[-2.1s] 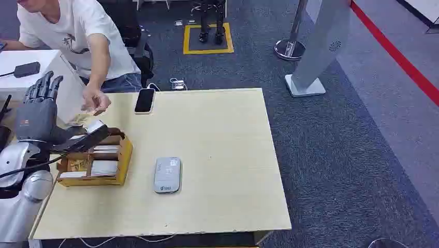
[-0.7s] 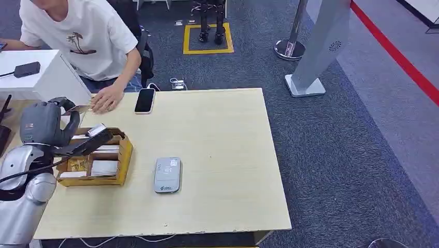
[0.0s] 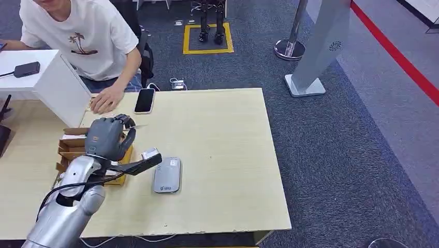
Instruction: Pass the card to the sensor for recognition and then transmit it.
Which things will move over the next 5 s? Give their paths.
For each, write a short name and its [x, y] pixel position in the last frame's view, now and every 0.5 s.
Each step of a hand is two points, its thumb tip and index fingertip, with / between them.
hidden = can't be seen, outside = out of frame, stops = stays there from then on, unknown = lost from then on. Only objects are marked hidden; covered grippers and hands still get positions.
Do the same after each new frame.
printed picture card: [136, 127] [154, 157] [162, 173] [156, 174] [148, 172] [156, 174] [151, 171] [145, 168] [107, 147] [46, 115] [47, 100]
left hand (robot): [133, 129]/[132, 124] [151, 160]/[150, 155] [159, 175]/[158, 170] [154, 177]/[152, 171] [145, 175]/[144, 170] [150, 177]/[150, 173] [146, 174]/[145, 169] [142, 171]/[140, 166] [104, 151]/[102, 147] [43, 121]/[40, 116] [45, 106]/[41, 100]
hand (human) on the right: [91, 103]/[93, 111] [90, 105]/[93, 112] [90, 105]/[93, 112] [90, 104]/[93, 111] [91, 103]/[93, 110] [91, 103]/[93, 110] [91, 103]/[93, 110] [91, 103]/[93, 110] [72, 101]/[76, 110] [40, 97]/[49, 110] [53, 95]/[53, 102]

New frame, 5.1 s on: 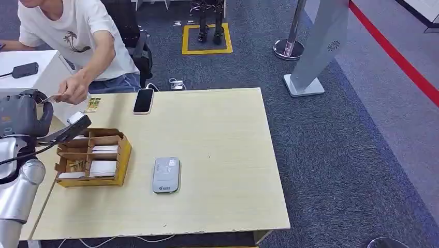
printed picture card: [50, 98] [77, 95] [99, 97] [107, 102] stops
left hand (robot): [48, 103]/[45, 98] [72, 106]/[62, 86] [86, 116]/[71, 71] [73, 122]/[72, 75] [46, 128]/[58, 85] [19, 134]/[43, 94] [35, 151]/[51, 111] [61, 172]/[64, 129] [88, 192]/[78, 148] [88, 200]/[78, 155] [80, 205]/[74, 161]
hand (human) on the right: [58, 95]/[55, 100] [82, 90]/[82, 97] [101, 90]/[104, 99] [104, 96]/[107, 104] [103, 95]/[106, 104] [102, 94]/[105, 104] [102, 94]/[104, 104] [102, 94]/[105, 104] [102, 94]/[105, 104] [125, 91]/[128, 99] [163, 91]/[168, 94]

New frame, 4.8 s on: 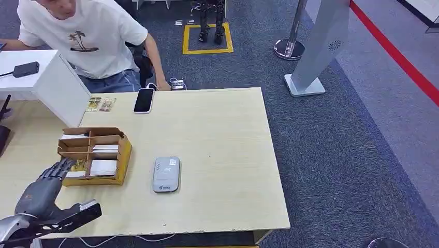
white charging cable: [154, 86] [157, 86] [168, 74] [172, 77] [178, 77] [178, 75] [162, 85] [154, 86] stops
left hand (robot): [80, 205]/[74, 160] [80, 205]/[73, 161] [87, 190]/[79, 146] [93, 182]/[84, 138] [90, 186]/[81, 143] [86, 190]/[78, 147] [86, 192]/[80, 149] [89, 191]/[82, 149] stops
hand (human) on the right: [158, 91]/[164, 95] [169, 90]/[174, 93] [175, 76]/[180, 79] [181, 79]/[187, 83] [196, 83]/[201, 87] [198, 83]/[203, 85] [173, 91]/[178, 95] outside outside outside outside

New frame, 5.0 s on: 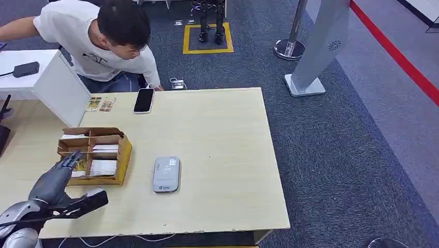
printed picture card: [78, 165] [78, 165] [78, 165] [78, 165] [78, 165] hidden [82, 173] [85, 170] [66, 146] [43, 129] [47, 123]
left hand (robot): [89, 193]/[82, 152] [89, 195]/[83, 153] [90, 195]/[84, 154] [95, 188]/[88, 148] [95, 183]/[95, 151] [87, 177]/[90, 172] [86, 178]/[89, 173] [77, 170]/[82, 164] [56, 145]/[61, 140] [30, 129]/[36, 124] [36, 125]/[40, 121]
hand (human) on the right: outside outside outside outside outside outside outside outside [84, 74]/[86, 82] [62, 103]/[74, 118] [56, 120]/[63, 125]

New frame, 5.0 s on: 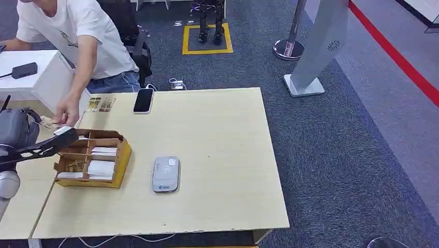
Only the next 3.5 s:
printed picture card: [107, 104] [107, 104] [107, 104] [107, 104] [106, 104] [108, 100] [102, 102] [95, 104]
printed picture card: [47, 123] [56, 110] [86, 105] [117, 104] [123, 104] stops
left hand (robot): [36, 125]/[40, 121] [47, 117]/[52, 113] [64, 115]/[46, 89] [67, 107]/[42, 83] [87, 138]/[59, 108] [108, 177]/[69, 141] [115, 187]/[70, 154] [118, 191]/[70, 163]
hand (human) on the right: [56, 120]/[63, 125] [64, 105]/[69, 110] [91, 99]/[96, 104] [120, 96]/[124, 101] [107, 95]/[108, 102] [106, 94]/[107, 99] [109, 94]/[112, 101] [112, 96]/[116, 103]

